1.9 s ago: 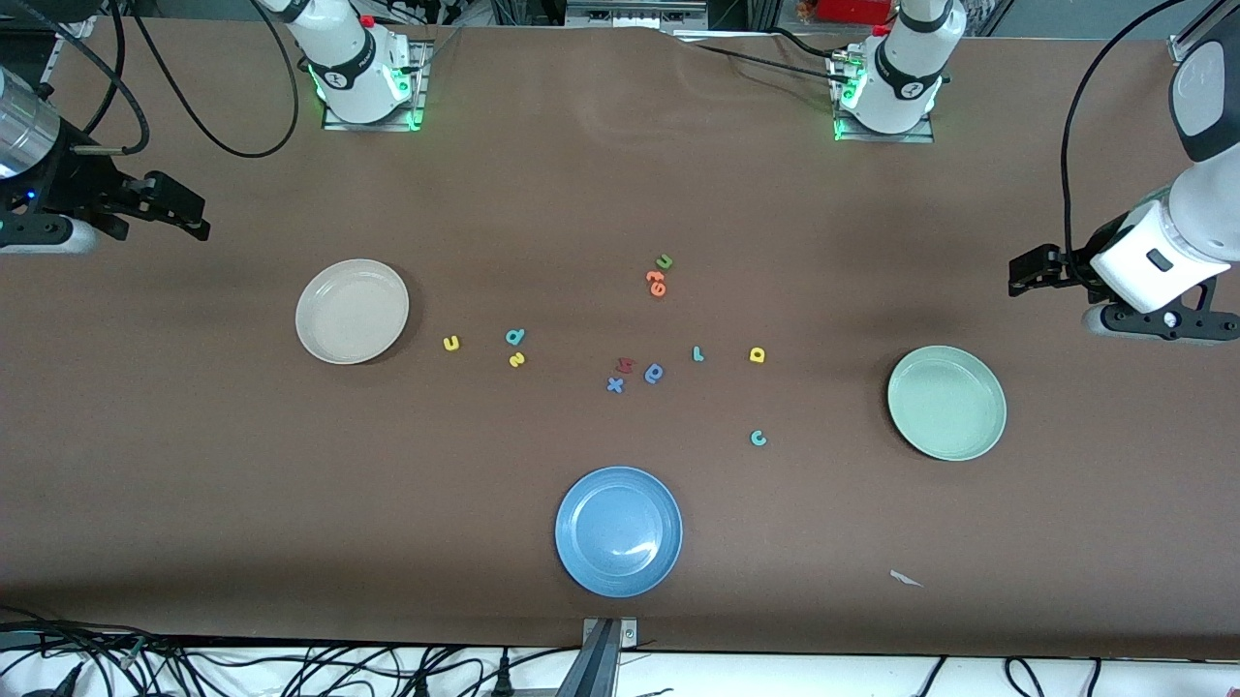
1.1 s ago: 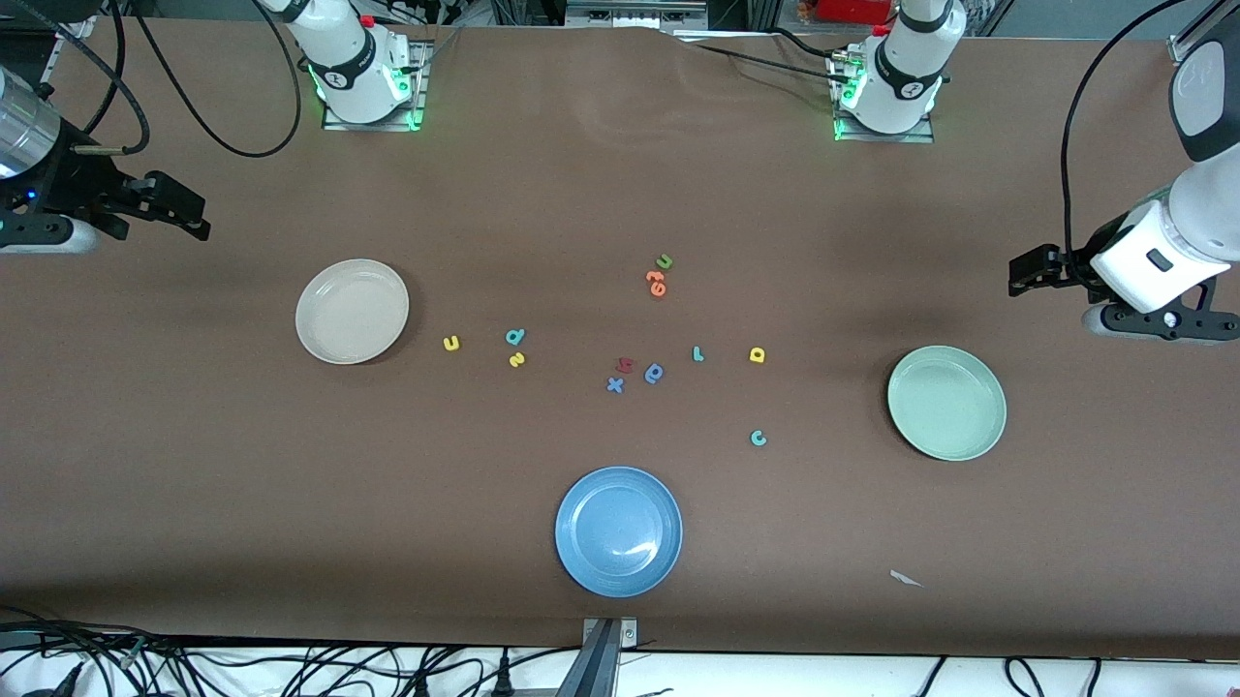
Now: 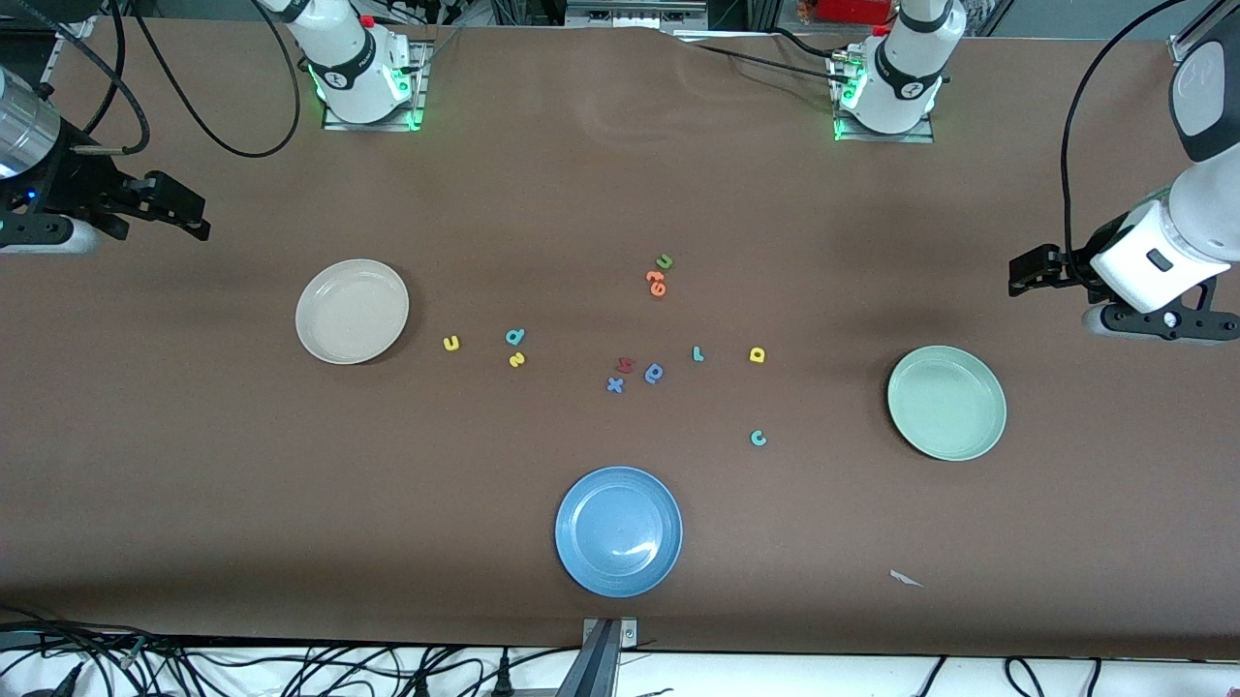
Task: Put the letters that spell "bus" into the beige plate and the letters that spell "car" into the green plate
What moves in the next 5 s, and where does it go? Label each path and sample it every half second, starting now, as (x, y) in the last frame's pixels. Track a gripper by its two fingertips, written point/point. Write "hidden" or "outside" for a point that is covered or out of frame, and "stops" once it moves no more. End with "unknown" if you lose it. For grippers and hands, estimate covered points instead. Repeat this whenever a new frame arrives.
robot's left gripper: (1012, 287)/(1086, 292) (1012, 287)/(1086, 292) (1013, 287)/(1086, 292) (1013, 286)/(1086, 292) (1021, 281)/(1096, 286) (1024, 277)/(1100, 282) stops

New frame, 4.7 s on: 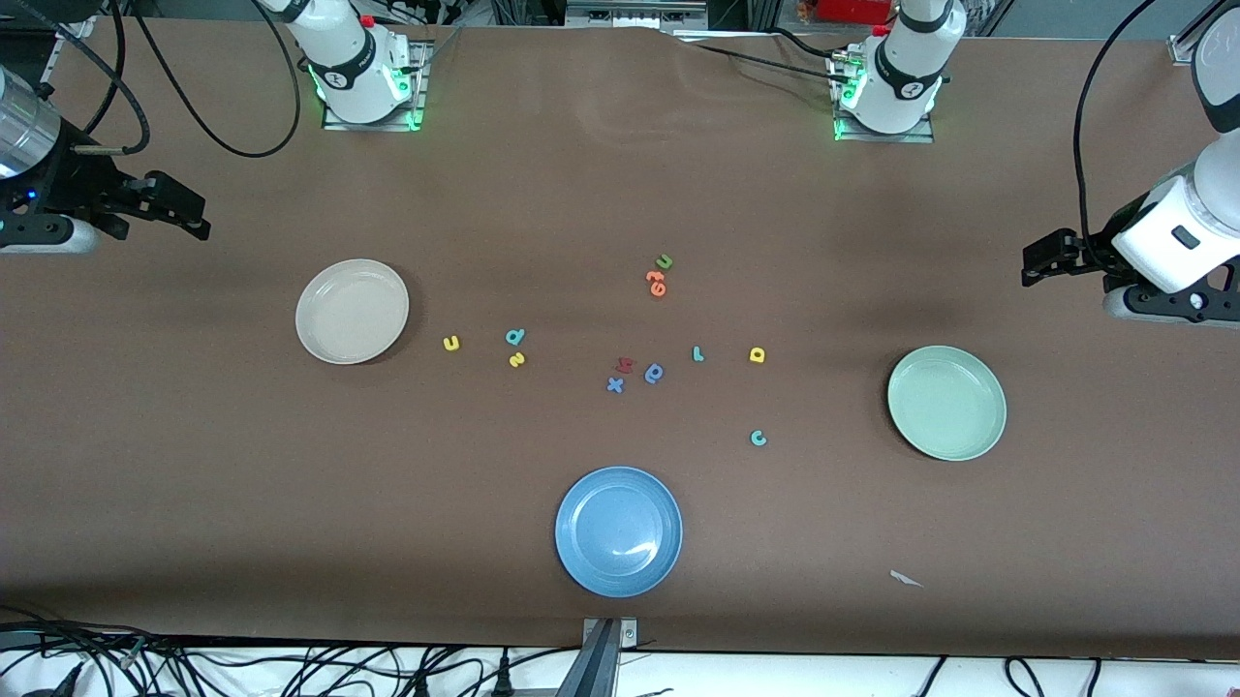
robot's left gripper: (1026, 277)/(1101, 282) (1038, 276)/(1113, 280) (1038, 275)/(1114, 280) (1028, 275)/(1104, 281) (906, 311)/(970, 323) (782, 339)/(836, 345) (733, 352)/(782, 356) (731, 348)/(774, 352) (734, 347)/(768, 351) (744, 352)/(761, 354) (767, 359)/(782, 361)
robot's right gripper: (129, 232)/(203, 233) (130, 231)/(204, 232) (141, 230)/(213, 230) (172, 256)/(240, 256) (271, 318)/(329, 321) (371, 335)/(422, 340) (416, 338)/(451, 341) (429, 342)/(461, 344) (444, 344)/(458, 345) (397, 337)/(412, 338) (333, 304)/(355, 305)

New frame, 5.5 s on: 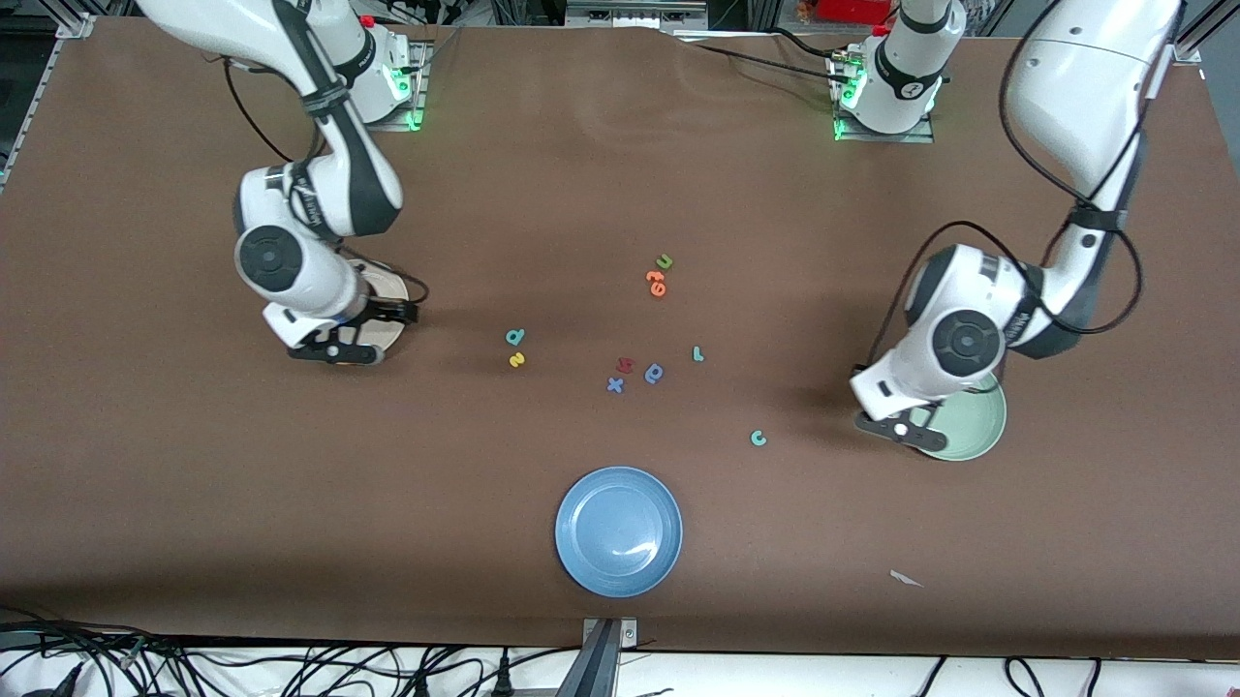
teal letter b: (513, 335) (513, 335) (513, 335) hidden hidden hidden hidden (370, 302) stops
robot's left gripper: (876, 388)/(892, 393) (932, 395)/(960, 406) (844, 398)/(897, 404) (750, 416)/(799, 401) (744, 441)/(785, 417) (745, 442)/(769, 425) (752, 441)/(765, 432) (756, 441)/(766, 434) (836, 435)/(850, 432) (915, 433)/(929, 433) (926, 411)/(949, 412)
robot's right gripper: (353, 315)/(405, 319) (465, 319)/(491, 331) (498, 324)/(521, 337) (507, 334)/(522, 343) (479, 332)/(492, 339) (362, 310)/(378, 314) (349, 306)/(398, 316) (440, 335)/(481, 347) (488, 351)/(520, 362) (496, 356)/(526, 366) (509, 361)/(521, 365)

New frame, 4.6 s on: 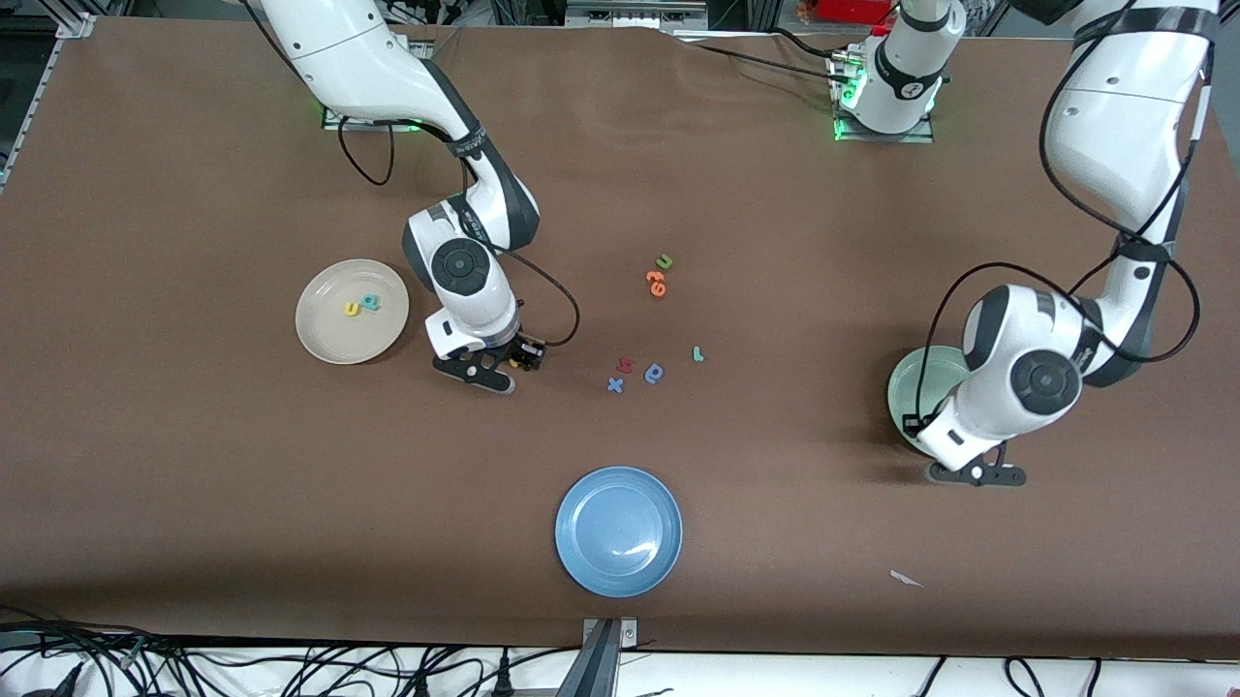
yellow letter s: (515, 358) hidden hidden hidden hidden (341, 325) stops
robot's left gripper: (920, 430)/(933, 431) (919, 410)/(946, 413) (792, 390)/(844, 386) (705, 355)/(755, 349) (680, 352)/(723, 344) (681, 350)/(704, 346) (689, 351)/(699, 349) (691, 351)/(697, 350) (693, 353)/(698, 352) (792, 376)/(798, 375) (919, 397)/(925, 397)
robot's right gripper: (497, 356)/(526, 366) (509, 361)/(521, 365) (443, 353)/(456, 356) (332, 314)/(347, 316) (312, 313)/(355, 317) (254, 308)/(321, 313) (142, 280)/(216, 289) (125, 229)/(196, 238) (131, 225)/(206, 233) (120, 233)/(194, 241) (130, 233)/(204, 240)

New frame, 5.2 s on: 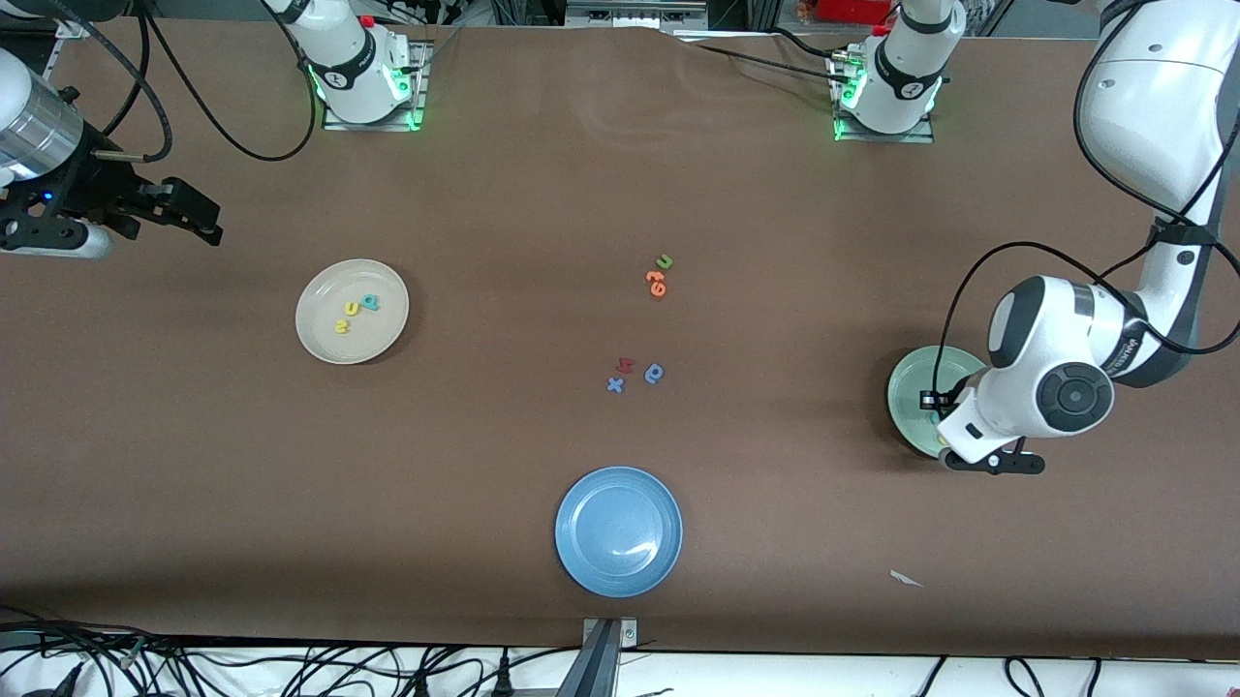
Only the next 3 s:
robot's left gripper: (941, 397)/(948, 397) (950, 402)/(986, 404) (963, 392)/(1023, 395) (1001, 307)/(1071, 309) (1018, 278)/(1093, 280) (1019, 278)/(1093, 280) (1031, 277)/(1106, 281)

